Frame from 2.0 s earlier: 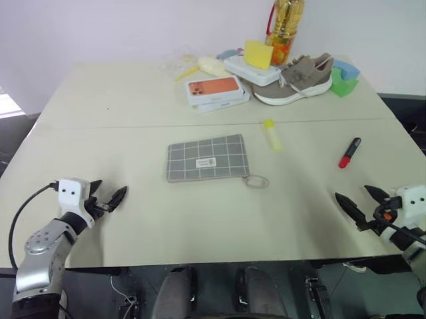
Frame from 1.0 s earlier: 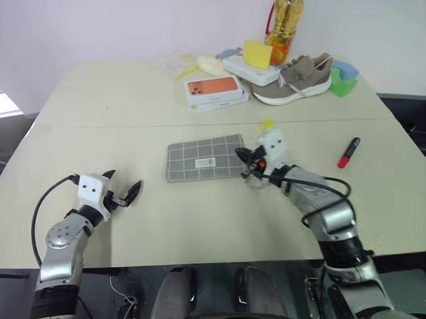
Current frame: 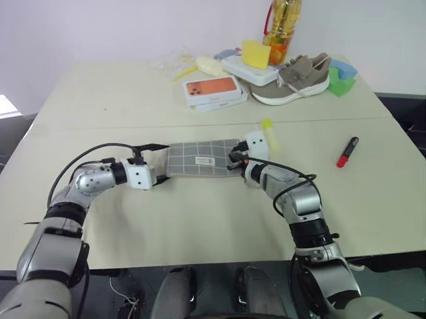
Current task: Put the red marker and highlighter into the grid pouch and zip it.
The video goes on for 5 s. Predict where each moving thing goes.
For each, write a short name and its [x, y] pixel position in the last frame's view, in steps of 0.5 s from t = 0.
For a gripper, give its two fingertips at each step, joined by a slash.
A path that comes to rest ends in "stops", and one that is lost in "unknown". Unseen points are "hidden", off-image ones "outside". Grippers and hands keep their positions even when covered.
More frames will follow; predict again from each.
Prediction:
gray grid pouch: [205, 158] [204, 155] [200, 146] [202, 157] [201, 152] [202, 151] [210, 150] [220, 148] [205, 139] [204, 135] [207, 134]
yellow highlighter: [272, 134] [271, 134] [266, 134] [266, 134] [266, 134] [266, 134] [266, 134] [266, 134] [266, 134] [264, 135] [254, 141]
left gripper: [170, 146]/[170, 177] [178, 159]/[175, 164] [171, 156]/[169, 162] [174, 165]/[172, 171] [175, 165]/[173, 171] [179, 166]/[177, 173] [184, 166]/[183, 172] [189, 162]/[189, 168] [180, 155]/[182, 160] [179, 153]/[181, 157] [182, 152]/[183, 156]
right gripper: [230, 156]/[234, 148] [234, 153]/[241, 146] [244, 145]/[265, 137] [231, 159]/[254, 150] [234, 160]/[253, 150] [230, 163]/[240, 158] [212, 168]/[215, 165] [191, 173]/[195, 169] [243, 151]/[257, 141] [262, 145]/[274, 134] [255, 153]/[266, 144]

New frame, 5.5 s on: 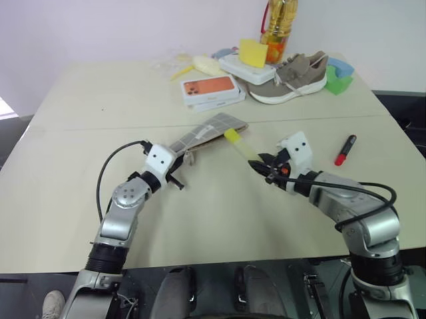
gray grid pouch: [210, 133] [214, 140] [219, 149] [224, 158] [221, 153] [219, 150] [218, 148] [221, 148] [231, 159] [233, 152] [238, 140]
red and black marker: [345, 150] hidden hidden hidden [321, 152] [285, 151] [253, 158] [256, 169] [244, 170] [236, 158] [234, 144]
left gripper: [184, 151]/[186, 155] [188, 155]/[188, 160] [193, 161]/[191, 167] [197, 167]/[194, 173] [195, 164]/[194, 171] [193, 162]/[193, 168] [192, 159]/[192, 165] [193, 158]/[194, 165] [206, 167]/[204, 175] [202, 158]/[204, 163] [205, 150]/[207, 155]
right gripper: [248, 161]/[258, 154] [256, 160]/[269, 150] [266, 159]/[284, 144] [277, 157]/[299, 138] [301, 156]/[321, 149] [284, 162]/[296, 154] [267, 173]/[273, 164] [270, 181]/[275, 173] [258, 177]/[262, 171] [234, 169]/[245, 146] [217, 163]/[223, 152]

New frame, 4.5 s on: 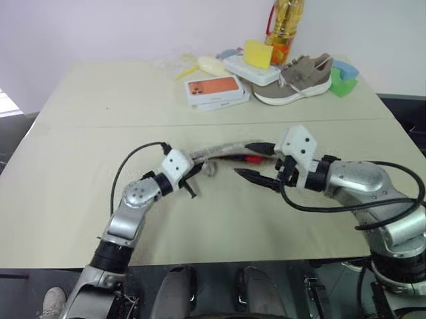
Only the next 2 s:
gray grid pouch: [233, 152] [238, 140] [242, 135] [229, 143] [217, 152]
red and black marker: [236, 158] [234, 144] [237, 136] hidden hidden
left gripper: [202, 158]/[204, 163] [205, 150]/[207, 155] [205, 148]/[209, 153] [186, 151]/[198, 163] [168, 154]/[186, 173]
right gripper: [234, 169]/[245, 146] [217, 163]/[223, 152] [214, 161]/[219, 156] [238, 167]/[251, 157] [263, 173]/[284, 158]

